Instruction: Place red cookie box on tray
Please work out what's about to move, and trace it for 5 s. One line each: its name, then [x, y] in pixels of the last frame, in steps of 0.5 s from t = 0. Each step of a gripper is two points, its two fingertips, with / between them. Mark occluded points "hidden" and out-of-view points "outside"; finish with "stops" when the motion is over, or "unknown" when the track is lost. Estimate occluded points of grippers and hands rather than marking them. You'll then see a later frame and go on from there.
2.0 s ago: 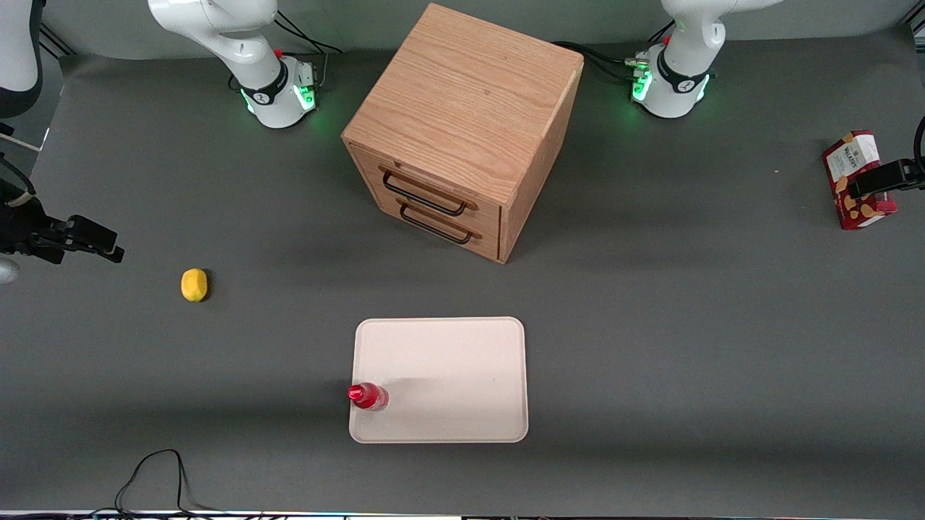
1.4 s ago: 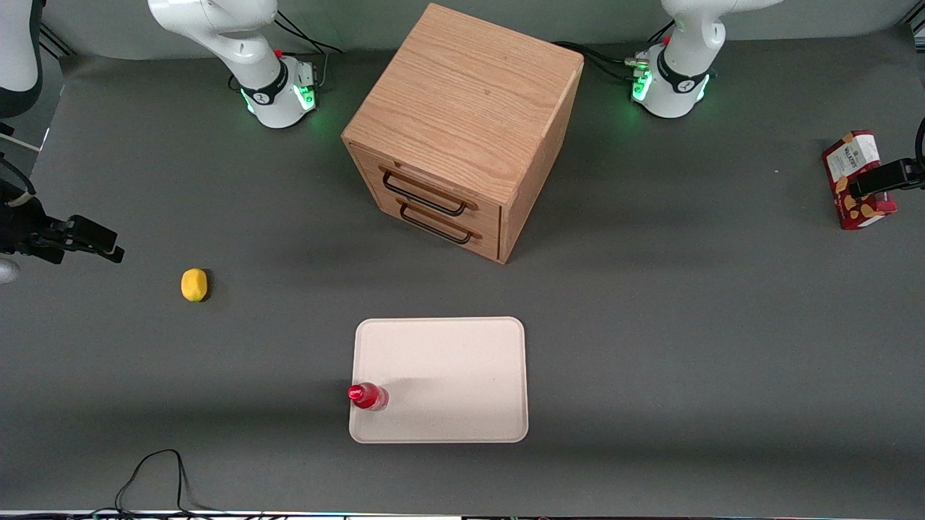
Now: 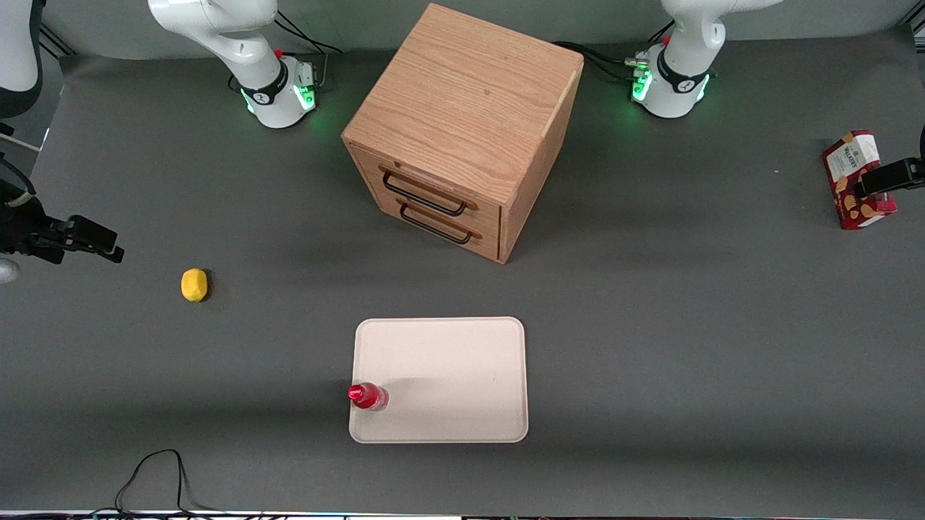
gripper: [856, 192]/[921, 183] [859, 191]/[924, 181] outside outside outside outside [923, 164]/outside [873, 175]/[913, 171] [848, 179]/[886, 175] [843, 182]/[879, 178] [853, 183]/[860, 182]

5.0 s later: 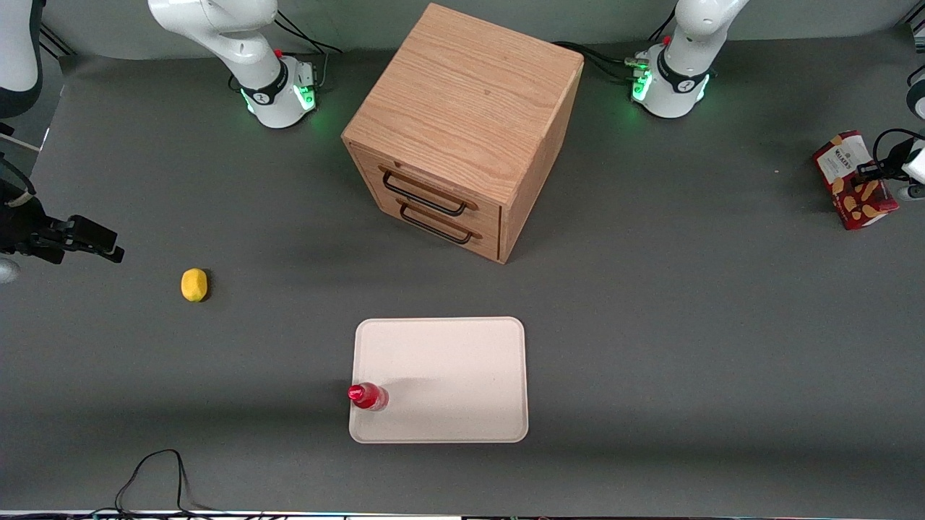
red cookie box: [856, 181] [871, 176] [923, 157] [915, 159] [905, 163] [832, 212] [748, 246] [671, 285] [599, 324] [553, 350] [523, 360]
gripper: [854, 183]/[860, 182] [869, 179]/[871, 178] outside outside [922, 164]/outside [827, 220]/[830, 219] [741, 252]/[744, 251] [675, 289]/[678, 288] [597, 331]/[599, 330] [548, 358]/[550, 358] [521, 362]/[523, 362]

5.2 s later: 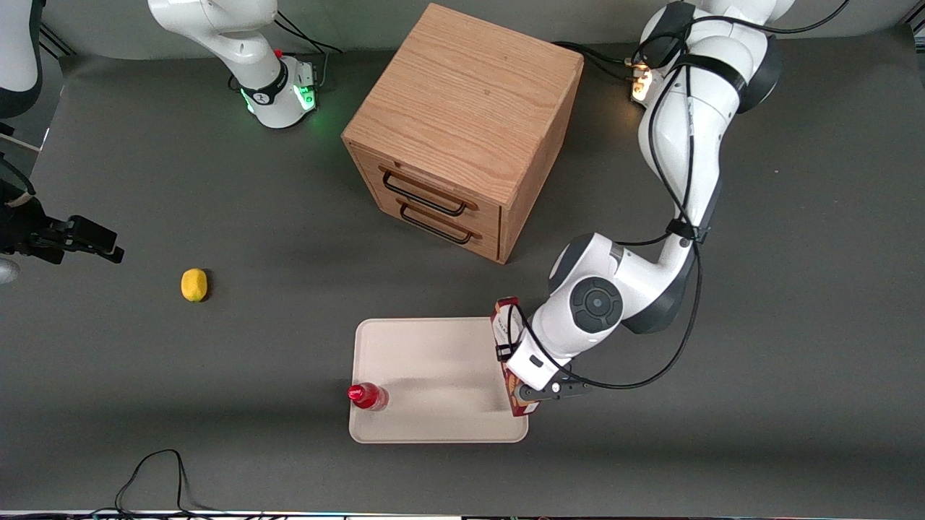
gripper: [516, 360]/[518, 359] [508, 358]/[510, 358] [506, 361]/[508, 360] [493, 364]/[517, 361] [489, 363]/[528, 357] [514, 355]/[557, 348] [572, 310]/[623, 307] [697, 266]/[755, 268] [810, 204]/[874, 200] [878, 177]/outside [849, 177]/[917, 167]

